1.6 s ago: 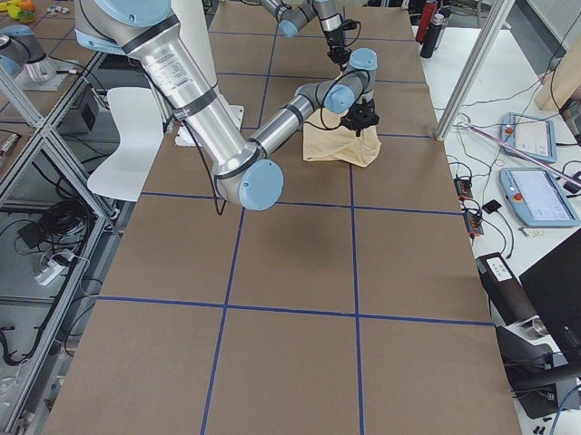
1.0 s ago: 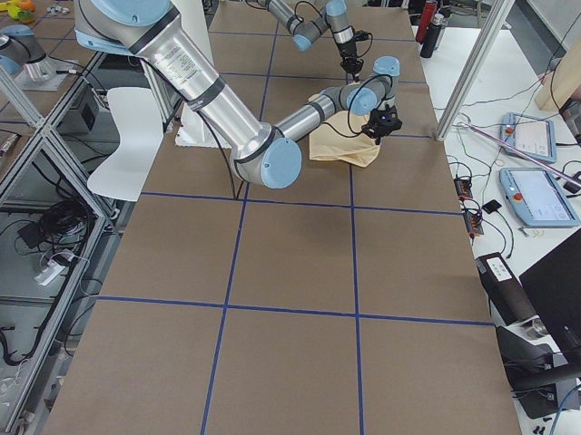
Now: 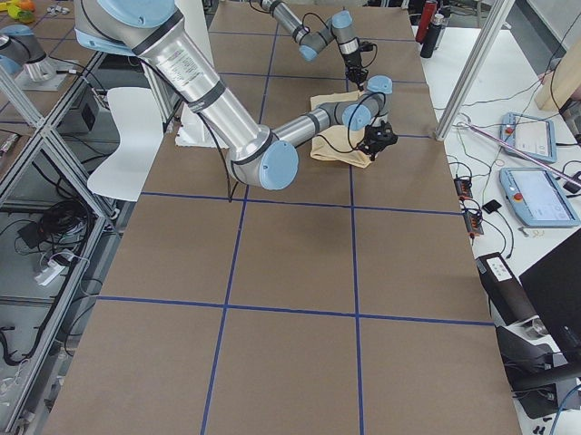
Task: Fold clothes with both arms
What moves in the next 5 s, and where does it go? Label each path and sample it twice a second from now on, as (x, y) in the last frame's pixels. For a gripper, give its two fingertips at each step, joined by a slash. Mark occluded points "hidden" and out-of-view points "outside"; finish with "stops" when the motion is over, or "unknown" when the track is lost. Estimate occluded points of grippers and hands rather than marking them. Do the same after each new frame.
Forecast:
robot's left gripper: (361, 91)/(361, 91) (361, 93)/(362, 93) (361, 94)/(363, 95) (361, 94)/(363, 94) (362, 91)/(365, 91) (362, 86)/(365, 86) (364, 81)/(367, 81) stops
robot's right gripper: (372, 160)/(372, 160) (372, 163)/(372, 163) (373, 161)/(373, 161) (376, 160)/(371, 161) (373, 149)/(357, 156) (339, 149)/(320, 159) (324, 148)/(306, 157) (320, 152)/(303, 160) (319, 153)/(306, 159) (314, 155)/(314, 155) (318, 154)/(318, 154)

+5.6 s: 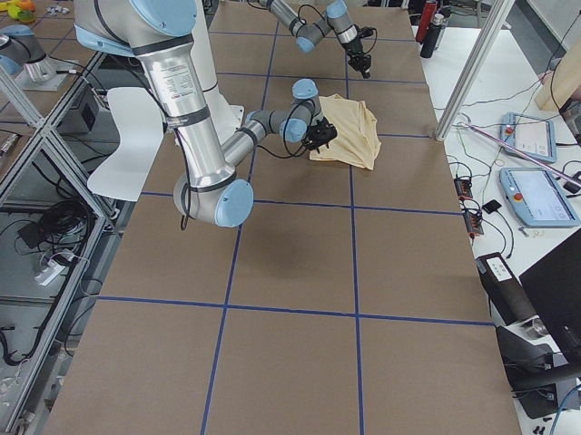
robot's right gripper: (328, 146)/(318, 152) (328, 147)/(310, 158) (321, 149)/(306, 159) (317, 154)/(315, 155) (318, 152)/(318, 152) (319, 156)/(319, 156) (326, 153)/(315, 159) (326, 151)/(312, 159) (324, 153)/(313, 159) (318, 156)/(318, 156) (316, 154)/(316, 154)

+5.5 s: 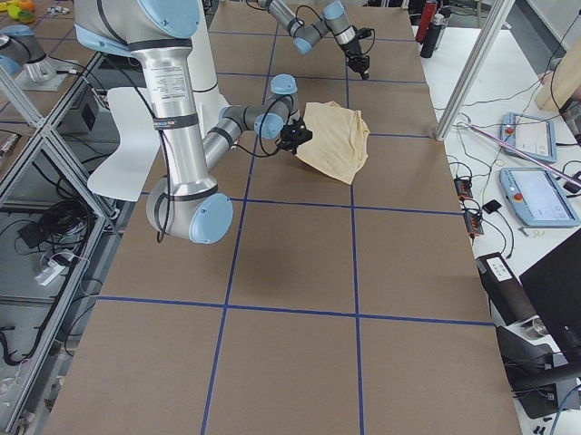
pale yellow shirt: (334, 140) (305, 150) (293, 154) (286, 156) (286, 156) (286, 156) (286, 156) (286, 156) (286, 156) (288, 152) (289, 148)
robot's left gripper: (365, 79)/(367, 79) (360, 80)/(362, 79) (342, 86)/(344, 85) (312, 98)/(315, 98) (287, 111)/(292, 113) (283, 114)/(288, 116) (292, 111)/(297, 113) (295, 111)/(299, 113) (292, 113)/(297, 115) (292, 115)/(296, 116) (300, 112)/(300, 113)
robot's right gripper: (294, 153)/(294, 153) (246, 149)/(245, 149) (238, 143)/(225, 148) (302, 136)/(283, 147) (348, 145)/(330, 157) (351, 147)/(333, 159) (350, 150)/(332, 161) (350, 152)/(332, 164) stops

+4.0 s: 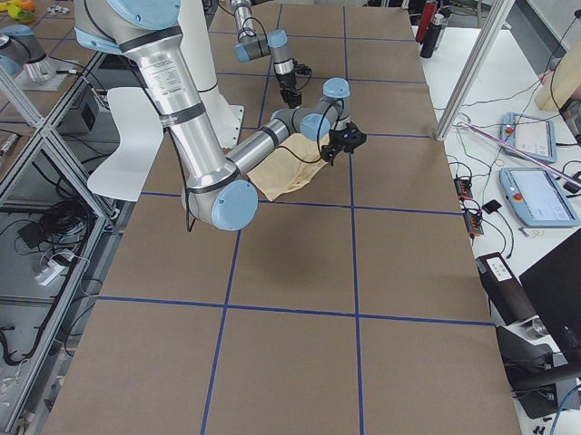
pale yellow shirt: (286, 156) (288, 152) (289, 147) (301, 142) (325, 135) stops
robot's left gripper: (292, 113)/(297, 115) (292, 115)/(296, 116) (301, 112)/(301, 112) (341, 107)/(341, 107) (368, 110)/(369, 110) (361, 100)/(367, 103) (355, 93)/(361, 95) (354, 92)/(360, 94) (354, 92)/(361, 94) (354, 91)/(361, 93) (350, 87)/(356, 88)
robot's right gripper: (350, 153)/(332, 165) (351, 154)/(332, 165) (351, 155)/(333, 166) (351, 154)/(333, 165) (352, 147)/(335, 159) (336, 135)/(319, 148) (311, 133)/(294, 145) (302, 142)/(285, 152) (295, 145)/(279, 154) (291, 149)/(286, 152) (289, 148)/(289, 149)

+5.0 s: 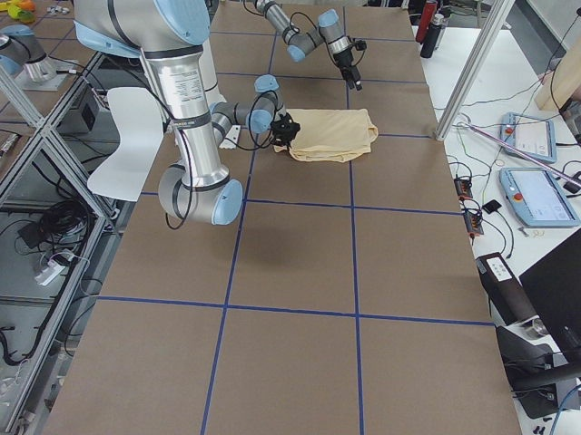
robot's left gripper: (349, 86)/(355, 87) (317, 86)/(324, 85) (287, 101)/(297, 100) (276, 110)/(287, 109) (276, 112)/(286, 112) (277, 113)/(286, 112) (281, 114)/(284, 114) (282, 104)/(282, 104) (286, 96)/(287, 96) (320, 91)/(320, 91) (350, 95)/(350, 95)
robot's right gripper: (289, 148)/(289, 149) (287, 147)/(286, 148) (285, 147)/(285, 147) (285, 146)/(285, 146) (285, 146)/(285, 146) (285, 146)/(285, 146) (285, 146)/(285, 146) (283, 141)/(283, 142) (292, 133)/(292, 133) (321, 136)/(320, 136) (345, 138)/(344, 138)

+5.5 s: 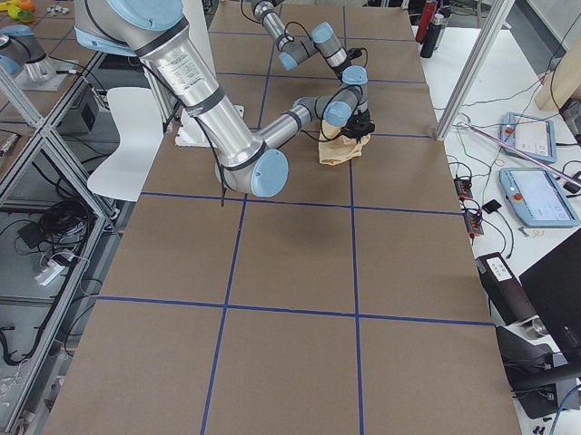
pale yellow shirt: (342, 135) (348, 135) (354, 134) stops
robot's left gripper: (364, 101)/(364, 101) (375, 102)/(378, 102) (378, 93)/(389, 92) (366, 80)/(375, 80) (350, 51)/(351, 54) (340, 19)/(333, 26) outside/(327, 7) outside/(324, 2) outside/(324, 1) stops
robot's right gripper: (361, 143)/(360, 144) (378, 143)/(371, 145) (395, 138)/(374, 146) (389, 136)/(370, 146) (391, 169)/(377, 187) (377, 225)/(370, 250) (346, 275)/(346, 306) (339, 283)/(343, 314) (339, 265)/(339, 297) (335, 255)/(334, 286) (334, 252)/(334, 284)

